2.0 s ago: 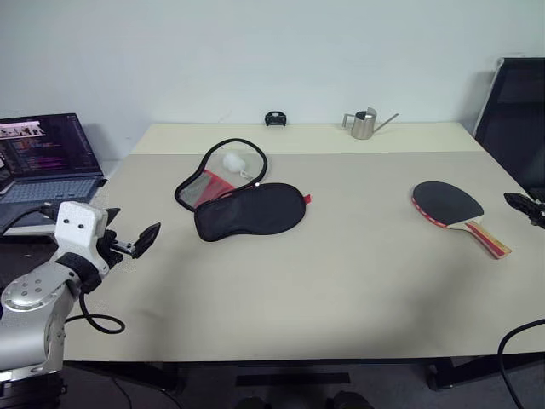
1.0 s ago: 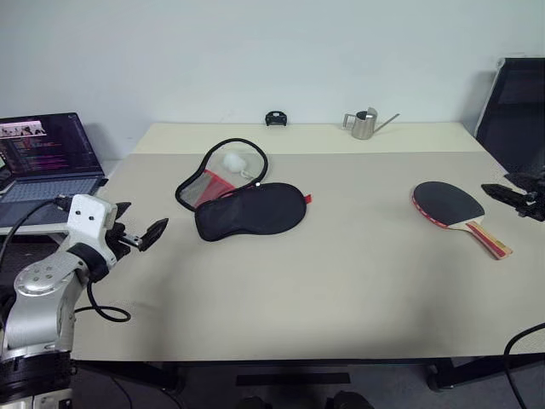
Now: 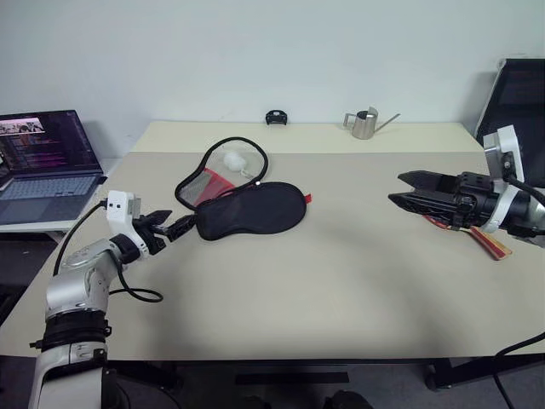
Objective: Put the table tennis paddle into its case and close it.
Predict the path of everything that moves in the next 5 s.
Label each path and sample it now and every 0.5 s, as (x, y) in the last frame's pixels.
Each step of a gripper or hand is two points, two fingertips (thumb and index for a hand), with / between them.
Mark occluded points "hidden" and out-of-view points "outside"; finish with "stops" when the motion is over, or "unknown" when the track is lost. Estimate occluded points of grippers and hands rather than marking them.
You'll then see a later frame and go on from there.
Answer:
black and red paddle case: (240, 192) (242, 190) (246, 189) (259, 189) (277, 189) (308, 188) (322, 189) (321, 192) (319, 193) (314, 193) (310, 191)
table tennis paddle: (456, 213) (458, 214) (461, 216) (468, 219) (475, 222) (474, 221) (473, 221) (473, 221) (470, 220) (465, 217) (461, 215)
white zipper charm: (234, 161) (237, 160) (240, 159) (248, 159) (257, 159) (279, 166) (289, 170) (288, 170) (285, 170) (281, 170) (276, 170)
left gripper: (172, 211)/(198, 216) (193, 223)/(211, 218) (218, 221)/(226, 214) (237, 223)/(243, 217) (260, 227)/(265, 222) (299, 222)/(303, 217) (304, 217)/(312, 214) (276, 206)/(289, 215) (245, 184)/(262, 201) (237, 183)/(250, 204) (235, 177)/(247, 198)
right gripper: (398, 176)/(388, 197) (390, 178)/(382, 200) (381, 185)/(375, 211) (381, 190)/(376, 217) (384, 191)/(379, 218) (391, 191)/(384, 219) (389, 194)/(383, 219) (381, 199)/(372, 216) (366, 209)/(353, 220) (346, 223)/(330, 229) (321, 226)/(311, 233)

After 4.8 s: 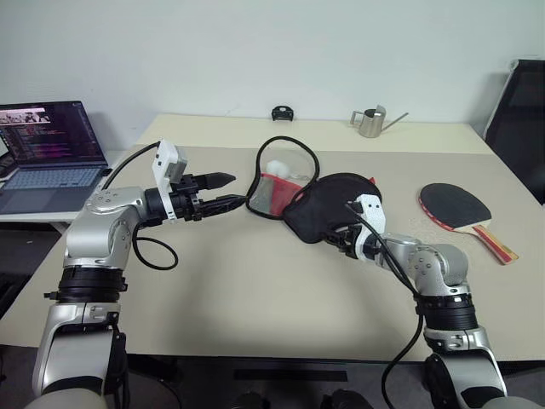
black and red paddle case: (312, 193) (307, 188) (318, 198) (329, 207) (337, 213) (338, 207) (338, 203) stops
white zipper charm: (278, 170) (273, 170) (282, 172) (290, 175) (296, 179) stops
left gripper: (236, 177)/(248, 199) (233, 176)/(246, 196) (238, 178)/(251, 200) (243, 181)/(256, 203) (252, 185)/(264, 208) (259, 187)/(270, 210) (261, 187)/(273, 210) (268, 187)/(280, 210) (282, 187)/(294, 212) (294, 186)/(305, 211) (301, 183)/(312, 209)
right gripper: (335, 228)/(322, 236) (300, 223)/(295, 228) (327, 232)/(322, 237) (354, 240)/(349, 245) (376, 243)/(371, 247) (388, 231)/(384, 235) (391, 222)/(385, 225) (417, 215)/(402, 224) (464, 208)/(441, 229) (489, 210)/(466, 240) (497, 216)/(473, 251)

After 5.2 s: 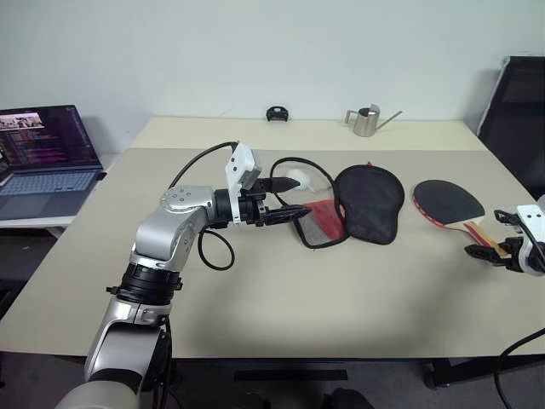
table tennis paddle: (456, 212) (448, 213) (443, 214) (433, 212) (430, 199) (402, 194) (375, 190) (364, 188) (365, 194) stops
left gripper: (301, 183)/(312, 210) (299, 184)/(311, 210) (299, 184)/(310, 210) (279, 185)/(292, 208) (265, 186)/(279, 208) (267, 186)/(281, 209) (268, 187)/(283, 209) (269, 187)/(284, 210) (269, 187)/(285, 210) (267, 190)/(283, 211) (256, 192)/(273, 209)
right gripper: (494, 212)/(465, 248) (473, 217)/(444, 246) (460, 224)/(438, 238) (455, 230)/(438, 234) (446, 218)/(431, 221) (415, 213)/(400, 216) (384, 208)/(369, 212) (373, 206)/(358, 210) (370, 212)/(354, 216) (374, 204)/(347, 210) (378, 192)/(355, 207)

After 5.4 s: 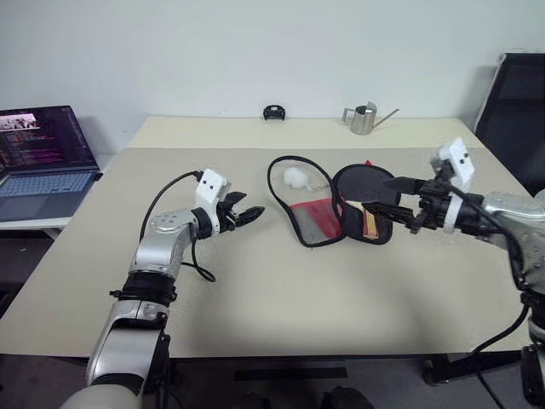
black and red paddle case: (334, 202) (335, 202) (343, 199) (360, 197) (370, 202) (370, 203) (366, 201) (358, 199) (356, 198) (350, 206) (333, 228)
table tennis paddle: (366, 196) (368, 196) (372, 197) (373, 197) (373, 197) (371, 197) (367, 195) (359, 193) (356, 193) (351, 200) (334, 222)
left gripper: (247, 194)/(265, 208) (262, 199)/(279, 211) (294, 194)/(310, 207) (316, 174)/(333, 189) (327, 164)/(345, 180) (294, 171)/(308, 189) (272, 164)/(287, 182) (271, 164)/(285, 182) (264, 173)/(279, 191) (259, 200)/(269, 221) (265, 221)/(272, 245)
right gripper: (381, 182)/(361, 204) (382, 181)/(365, 205) (386, 179)/(367, 204) (399, 185)/(376, 207) (413, 195)/(386, 210) (412, 201)/(385, 205) (393, 218)/(376, 211) (375, 219)/(365, 209) (365, 217)/(360, 211) (356, 224)/(353, 220) (343, 244)/(339, 240)

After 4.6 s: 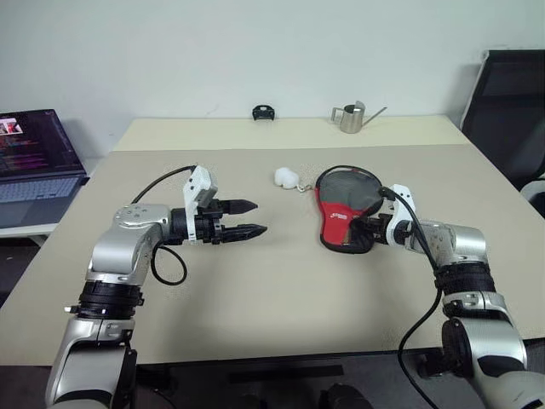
black and red paddle case: (348, 208) (330, 233) (335, 256) (340, 268) (343, 276) (347, 285) stops
table tennis paddle: (350, 202) (330, 227) (335, 248) (341, 259) (344, 266) (347, 273) stops
white zipper charm: (286, 178) (296, 181) (293, 196) (297, 205) (297, 209) (298, 214) stops
left gripper: (258, 206)/(267, 228) (267, 225)/(273, 250) (269, 238)/(275, 265) (270, 246)/(274, 274) (270, 254)/(271, 284) (271, 262)/(269, 294) (266, 252)/(268, 282) (260, 239)/(266, 266) (252, 224)/(262, 247) (266, 208)/(281, 228) (285, 199)/(305, 215)
right gripper: (354, 226)/(351, 222) (340, 249)/(336, 245) (348, 273)/(345, 268) (353, 286)/(350, 281) (357, 294)/(354, 289) (360, 302)/(358, 297) (360, 288)/(351, 288) (357, 265)/(341, 277) (346, 247)/(327, 269) (340, 254)/(321, 275) (333, 256)/(315, 277)

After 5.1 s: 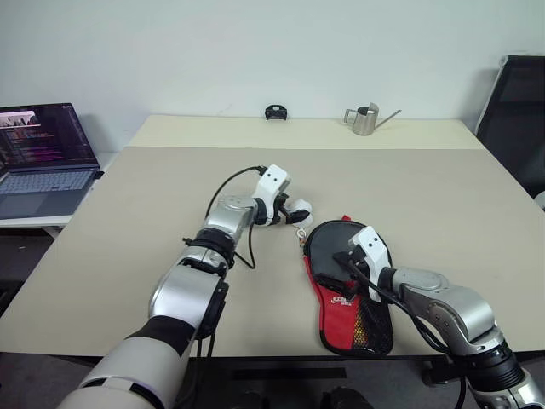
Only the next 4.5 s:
white zipper charm: (301, 214) (301, 213) (298, 213) (296, 211) (298, 207) (301, 205) (301, 209) (311, 204) hidden hidden
white VR controller: hidden hidden hidden hidden hidden hidden hidden (2, 190) (40, 191) (79, 200)
left gripper: (290, 198)/(310, 212) (296, 210)/(314, 224) (295, 211)/(309, 221) (292, 211)/(303, 217) (294, 208)/(305, 214) (297, 206)/(308, 212) (295, 210)/(305, 216) (305, 205)/(314, 211) (312, 201)/(321, 207) (319, 200)/(327, 207)
right gripper: (332, 256)/(313, 277) (330, 253)/(309, 273) (338, 250)/(316, 266) (344, 248)/(321, 261) (339, 248)/(318, 265) (332, 248)/(311, 269) (328, 251)/(307, 273) (333, 258)/(313, 280) (338, 270)/(318, 288) (341, 280)/(320, 293)
human hand: outside outside outside outside outside outside outside outside (53, 159)/(63, 193) (102, 170)/(104, 201)

